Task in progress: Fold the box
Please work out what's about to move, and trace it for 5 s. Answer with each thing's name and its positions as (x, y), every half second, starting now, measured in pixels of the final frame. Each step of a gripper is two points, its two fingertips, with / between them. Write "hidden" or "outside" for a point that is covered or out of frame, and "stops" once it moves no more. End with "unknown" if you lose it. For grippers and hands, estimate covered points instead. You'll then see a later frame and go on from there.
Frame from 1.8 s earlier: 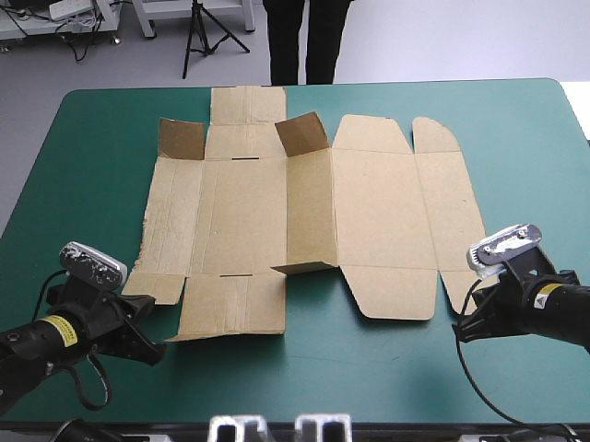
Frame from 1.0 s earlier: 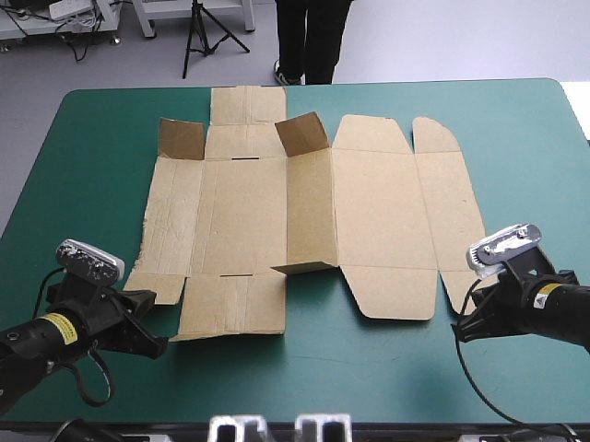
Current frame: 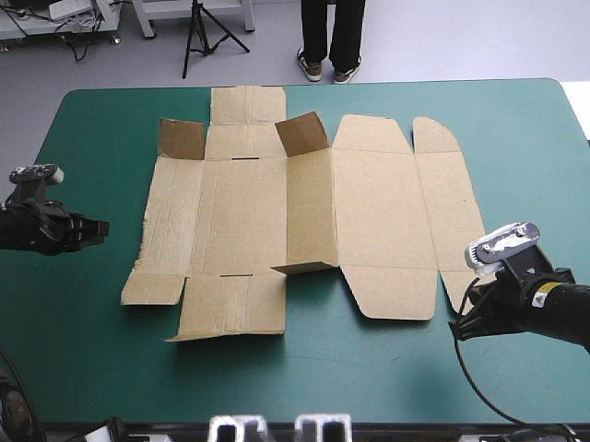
brown cardboard box: (312, 215) (312, 215) (312, 215) (312, 214) (313, 214) (324, 205) (346, 185) (297, 243) (284, 267) (283, 274) (276, 280)
left gripper: (108, 224)/(105, 239) (131, 231)/(127, 243) (154, 239)/(148, 248) (179, 236)/(173, 245) (187, 235)/(184, 241) (197, 212)/(195, 217) (212, 134)/(209, 137) (227, 129)/(226, 127) (233, 144)/(233, 144) (234, 155)/(233, 158) (230, 158)/(229, 162)
right gripper: (468, 292)/(472, 288) (468, 291)/(472, 288) (467, 291)/(471, 287) (467, 291)/(471, 287) (467, 291)/(471, 287) (466, 287)/(470, 283) (468, 247)/(472, 243) (485, 182)/(491, 177) (483, 149)/(488, 144) (466, 133)/(470, 129) (438, 127)/(441, 124)

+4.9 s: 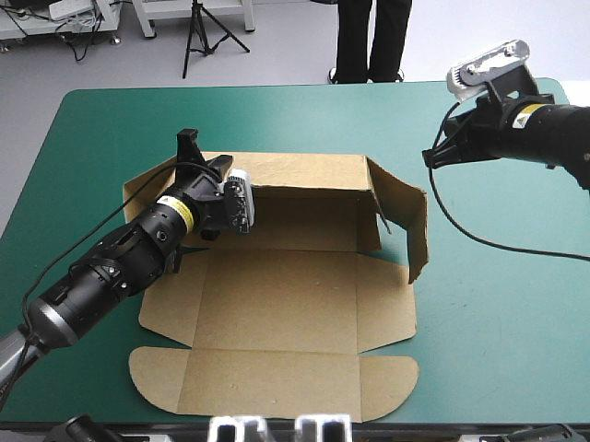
brown cardboard box: (277, 280) (272, 279) (270, 276) (268, 279) (267, 279) (265, 280) (263, 281) (264, 282) (265, 283) (265, 282) (274, 283)
left gripper: (230, 158)/(230, 162) (226, 157)/(225, 160) (222, 149)/(221, 153) (229, 153)/(228, 156) (230, 152)/(230, 156) (227, 153)/(226, 157) (224, 157)/(223, 161) (226, 162)/(226, 166) (229, 166)/(228, 170) (230, 169)/(229, 173) (225, 171)/(225, 175)
right gripper: (443, 127)/(447, 123) (410, 129)/(413, 125) (395, 133)/(398, 129) (390, 155)/(393, 151) (385, 183)/(388, 179) (369, 204)/(370, 198) (361, 216)/(361, 211) (343, 228)/(343, 223) (329, 231)/(328, 225) (333, 207)/(335, 202) (346, 194)/(359, 191)

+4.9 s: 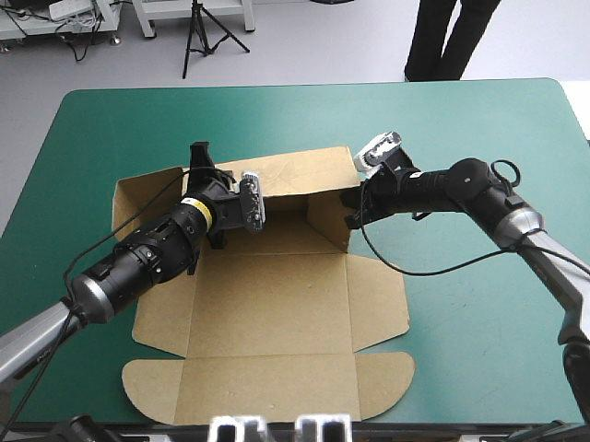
brown cardboard box: (265, 282) (302, 286) (339, 290) (370, 294) (367, 291) (359, 271) (350, 262) (350, 262) (351, 265) (380, 246) (404, 205)
left gripper: (232, 171)/(231, 175) (203, 170)/(203, 175) (173, 168)/(176, 176) (143, 169)/(146, 177) (115, 179)/(118, 183) (115, 179)/(118, 183) (116, 179)/(119, 183) (122, 178)/(124, 182) (122, 178)/(125, 182) (130, 182)/(133, 186) (136, 179)/(137, 183)
right gripper: (339, 196)/(352, 192) (367, 189)/(379, 185) (395, 181)/(406, 177) (417, 174)/(427, 171) (412, 166)/(422, 164) (400, 149)/(413, 148) (397, 139)/(413, 142) (388, 167)/(416, 163) (392, 179)/(406, 174) (418, 148)/(427, 144) (460, 105)/(468, 101)

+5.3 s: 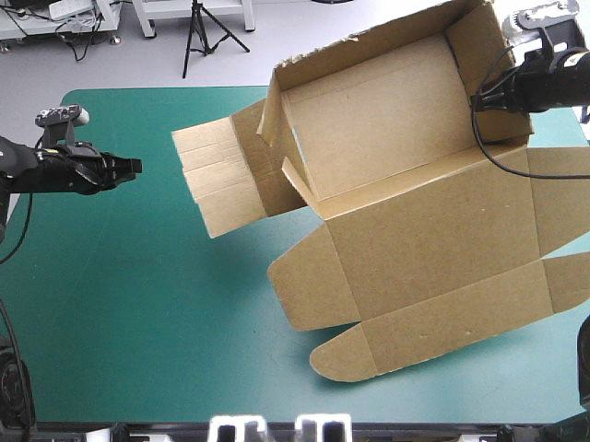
brown cardboard box: (412, 189) (382, 182) (394, 203) (389, 213) (374, 211) (363, 203) (349, 197) (328, 205) (314, 216) (323, 235) (326, 267)
left gripper: (135, 172)/(134, 177) (188, 166)/(188, 171) (234, 156)/(234, 162) (255, 152)/(255, 158) (253, 150)/(253, 157) (251, 161)/(251, 168) (257, 144)/(257, 151) (242, 142)/(242, 148) (227, 147)/(225, 152) (227, 166)/(218, 170) (240, 192)/(228, 191)
right gripper: (485, 91)/(493, 87) (464, 83)/(473, 81) (450, 97)/(459, 94) (433, 104)/(441, 100) (420, 103)/(428, 99) (416, 100)/(424, 96) (407, 99)/(415, 96) (384, 108)/(392, 104) (367, 119)/(375, 115) (377, 142)/(385, 138) (386, 184)/(396, 181)

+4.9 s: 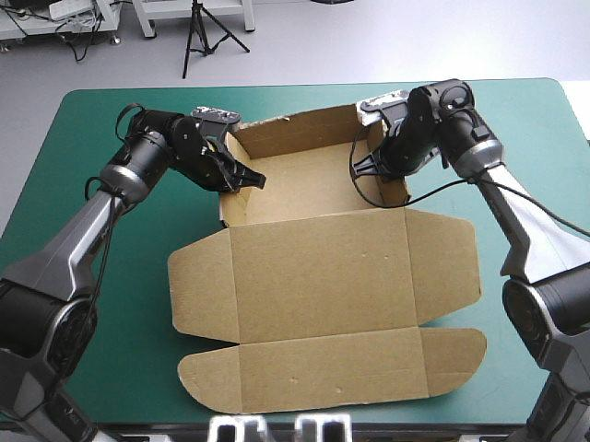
brown cardboard box: (324, 262) (330, 282) (337, 294) (345, 298) (346, 298) (346, 298) (355, 293) (410, 259) (465, 226) (492, 220) (504, 223)
left gripper: (237, 188)/(224, 188) (250, 204)/(239, 202) (264, 215)/(240, 207) (280, 224)/(231, 204) (237, 256)/(202, 242) (192, 289)/(172, 281) (154, 317)/(148, 314) (155, 317)/(149, 314) stops
right gripper: (383, 177)/(393, 174) (395, 207)/(405, 204) (397, 220)/(419, 214) (391, 222)/(433, 210) (391, 220)/(431, 209) (391, 219)/(428, 208) (400, 211)/(434, 201) (460, 171)/(483, 165) (520, 131)/(532, 128) (554, 146)/(563, 145) (570, 171)/(580, 171)

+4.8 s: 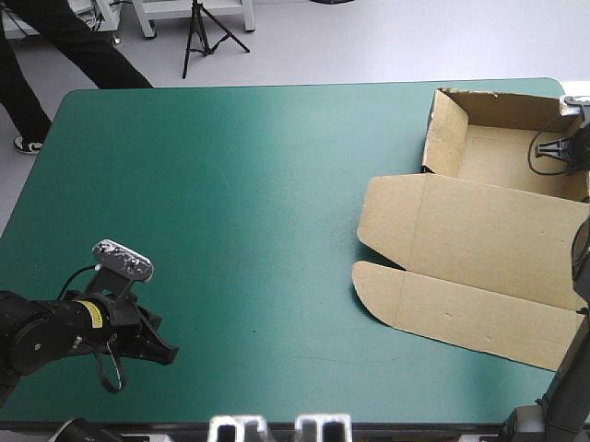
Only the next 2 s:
right gripper: (570, 171)/(580, 171) outside outside outside (458, 235)/(471, 222)

